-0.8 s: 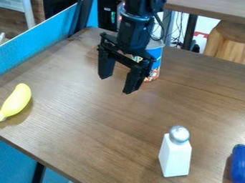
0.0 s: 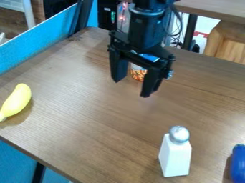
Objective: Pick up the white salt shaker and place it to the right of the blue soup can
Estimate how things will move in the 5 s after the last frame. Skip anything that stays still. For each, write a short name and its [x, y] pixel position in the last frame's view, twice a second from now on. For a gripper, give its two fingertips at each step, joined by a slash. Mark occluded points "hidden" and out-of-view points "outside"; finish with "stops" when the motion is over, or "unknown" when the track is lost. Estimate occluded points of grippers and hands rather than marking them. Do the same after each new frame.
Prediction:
white salt shaker with silver cap: [175, 153] [175, 153] [175, 153] [175, 153] [177, 153] [170, 146] [172, 109] [176, 94] [183, 96] [189, 97] [189, 97]
black robot gripper: [121, 80]/[147, 95] [126, 88]/[153, 110] [145, 110]/[169, 135] [159, 125]/[181, 152] [166, 133]/[183, 154] [161, 129]/[176, 145] [163, 92]/[176, 106] [170, 78]/[180, 91] [176, 82]/[186, 95] [180, 84]/[192, 98] [155, 71]/[169, 87]

